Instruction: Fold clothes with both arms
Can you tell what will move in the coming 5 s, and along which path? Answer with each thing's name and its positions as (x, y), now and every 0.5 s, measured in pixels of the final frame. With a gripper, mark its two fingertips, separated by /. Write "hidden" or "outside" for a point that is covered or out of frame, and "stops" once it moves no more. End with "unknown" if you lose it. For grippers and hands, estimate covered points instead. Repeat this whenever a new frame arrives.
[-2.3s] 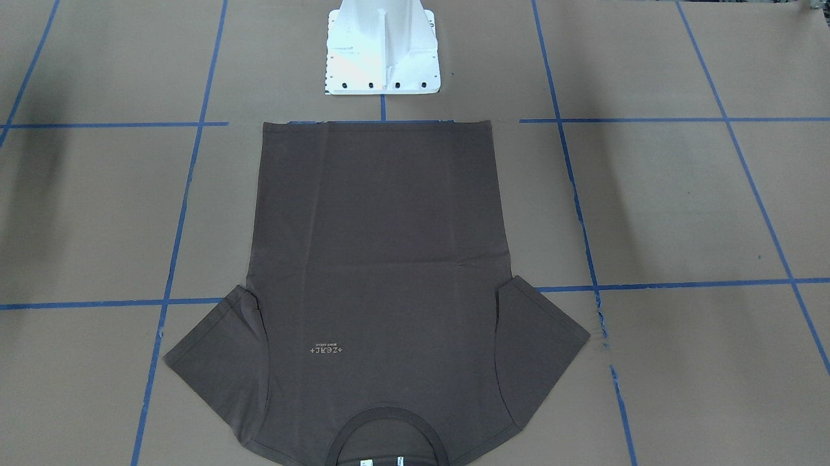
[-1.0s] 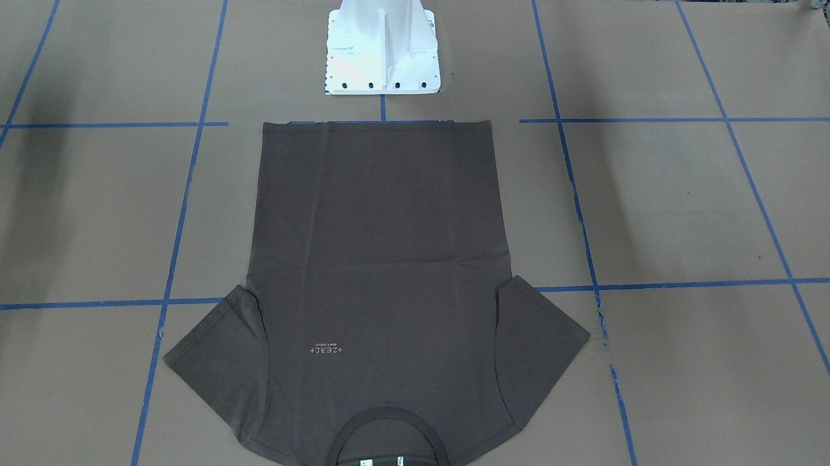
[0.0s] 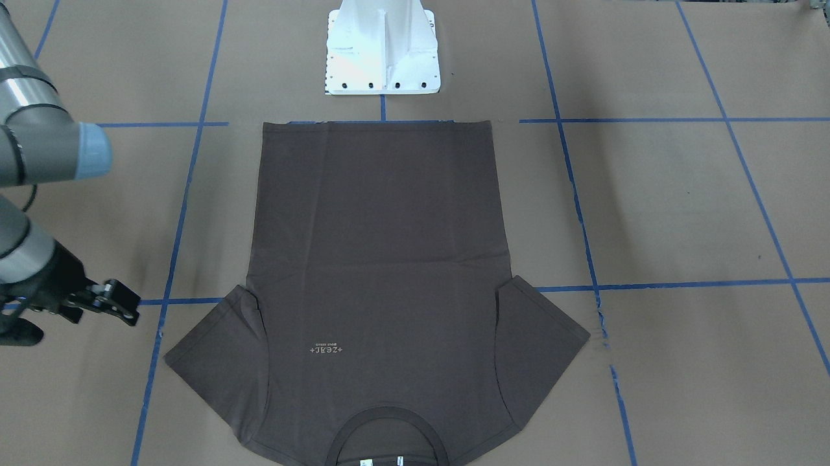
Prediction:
robot's left gripper: outside outside outside outside outside outside outside outside outside/(803, 168) (709, 246)/(661, 231) (662, 291)/(615, 291)
robot's right gripper: (134, 321)/(82, 319) (186, 365)/(143, 354) (190, 368)/(152, 357) (189, 364)/(158, 356) (185, 364)/(168, 359) (192, 363)/(191, 363) (271, 355)/(270, 355) (297, 355)/(296, 355) (315, 343)/(288, 336) (298, 292)/(252, 282) (271, 279)/(225, 270)

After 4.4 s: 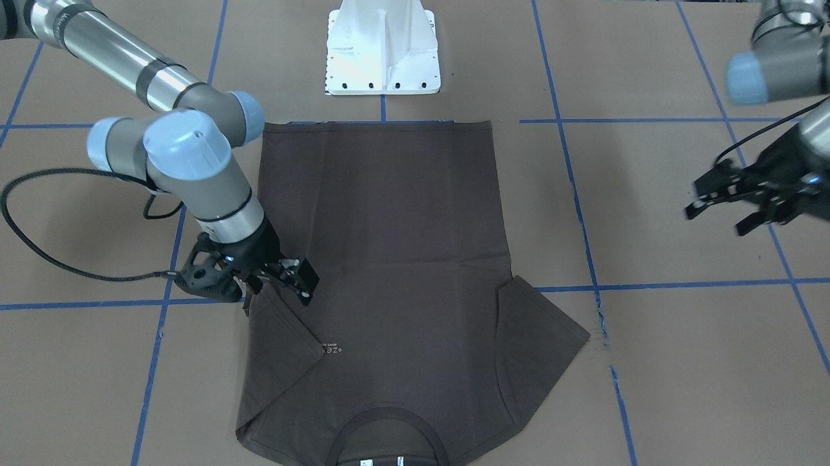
robot's left gripper: (740, 230)/(692, 215) (681, 280)/(634, 277) (621, 316)/(575, 317) (609, 335)/(571, 336) (599, 338)/(568, 339) (589, 339)/(574, 340) (568, 339)/(567, 339) (509, 338)/(508, 338) (487, 345)/(486, 345) (474, 342)/(473, 342) (470, 336)/(460, 336)
robot's right gripper: (306, 302)/(261, 292) (274, 280)/(229, 271) (265, 276)/(220, 268) (259, 272)/(214, 264) (254, 274)/(210, 265) (251, 273)/(206, 264) (247, 273)/(202, 265) (244, 272)/(199, 264) (244, 273)/(199, 264) (244, 273)/(200, 264) (248, 264)/(203, 256)

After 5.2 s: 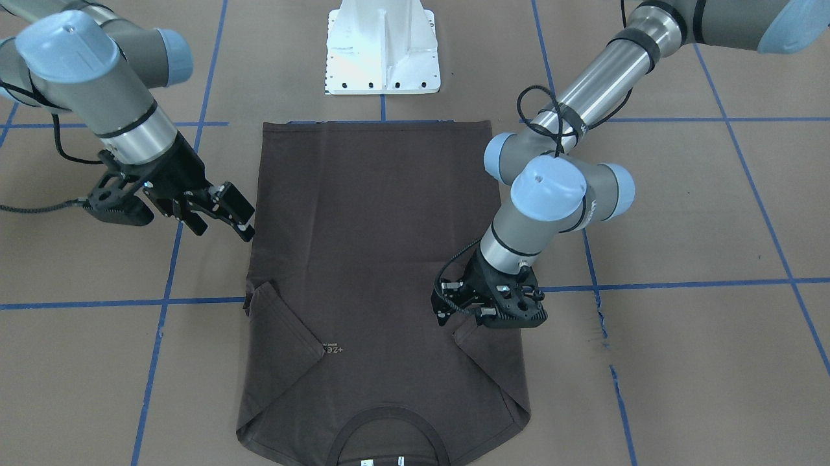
robot's left gripper: (472, 323)/(445, 323) (485, 244)/(455, 241) (492, 229)/(460, 226) (498, 230)/(465, 229) (501, 231)/(469, 230) (503, 232)/(471, 231) (500, 226)/(469, 226) (500, 163)/(472, 164) (497, 138)/(475, 143) (494, 127)/(473, 133) (492, 124)/(473, 129)
robot's right gripper: (249, 236)/(206, 231) (267, 156)/(233, 148) (287, 129)/(259, 117) (287, 128)/(262, 116) (280, 137)/(259, 126) (276, 138)/(261, 129) (268, 133)/(267, 133) (267, 124)/(266, 124) stops

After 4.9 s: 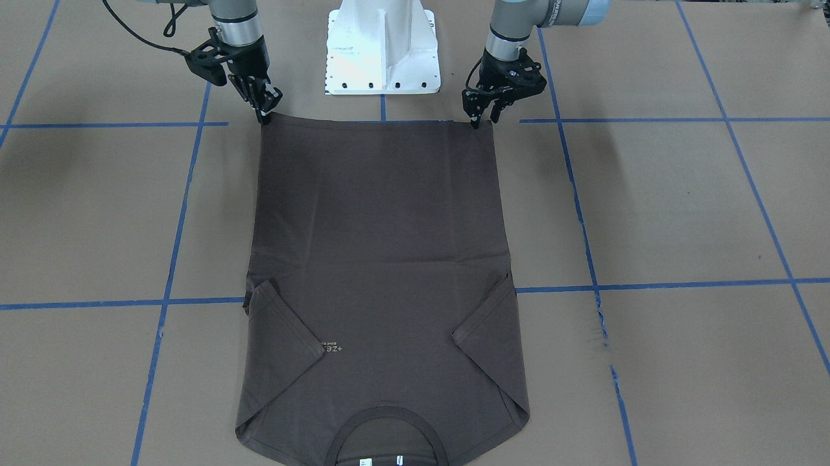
dark grey T-shirt: (381, 300) (381, 298) (381, 293) (380, 259) (381, 281) (382, 302) (382, 311) (382, 316) stops
robot's left gripper: (491, 124)/(473, 129) (489, 126)/(480, 129) (482, 110)/(482, 111) (474, 71)/(473, 71) (485, 140)/(485, 140) (512, 241)/(512, 241) (523, 300)/(522, 300) (522, 325)/(521, 325) (526, 333)/(525, 334) (534, 328)/(525, 332) (531, 323)/(523, 326)
robot's right gripper: (266, 124)/(265, 124) (265, 124)/(264, 124) (267, 118)/(266, 117) (266, 86)/(265, 86) (275, 145)/(274, 145) (250, 254)/(249, 254) (236, 337)/(235, 336) (235, 362)/(235, 361) (239, 373)/(237, 371) (255, 359)/(236, 341) (273, 264)/(241, 242)

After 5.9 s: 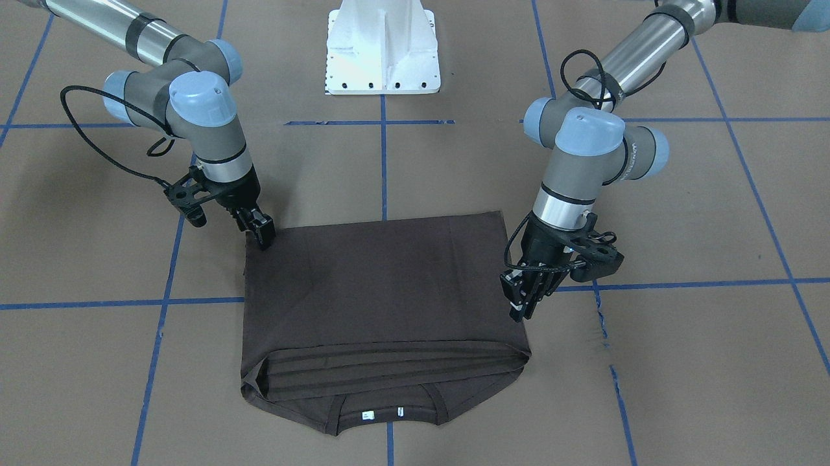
dark grey T-shirt: (383, 318) (376, 309) (363, 284) (339, 231) (326, 202) (326, 202) (328, 203) (332, 205) (336, 206) (354, 231) (383, 276)
robot's left gripper: (524, 318)/(515, 321) (523, 318)/(515, 321) (519, 316)/(510, 318) (489, 282)/(479, 283) (483, 216)/(473, 217) (477, 188)/(460, 191) (474, 189)/(456, 193) (467, 192)/(458, 194) (472, 194)/(471, 194) (490, 257)/(489, 257) (487, 370)/(485, 370)
robot's right gripper: (265, 248)/(246, 230) (254, 238)/(253, 237) (258, 164)/(257, 163) (272, 73)/(269, 72) (283, 86)/(257, 71) (279, 129)/(249, 112) (276, 137)/(246, 119) (275, 138)/(245, 120) (274, 139)/(244, 121) (267, 148)/(238, 129) (273, 155)/(245, 138)

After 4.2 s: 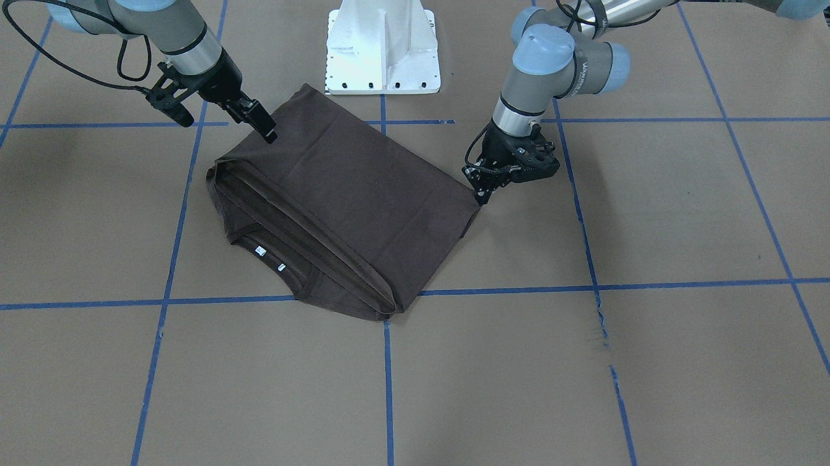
dark grey T-shirt: (338, 207) (368, 253) (387, 282) stops
robot's left gripper: (483, 212)/(482, 212) (492, 312)/(491, 312) (494, 380)/(477, 384) (536, 290)/(503, 292) (550, 258)/(518, 259) (550, 258)/(518, 259) (549, 259)/(518, 260) (545, 258)/(514, 259) stops
robot's right gripper: (272, 143)/(242, 124) (265, 151)/(237, 132) (289, 171)/(261, 154) (342, 195)/(307, 180) (364, 179)/(325, 176) (361, 179)/(331, 181) (340, 178)/(340, 178) (322, 174)/(322, 174) (330, 172)/(305, 173) (337, 176)/(302, 166) (334, 182)/(308, 168)

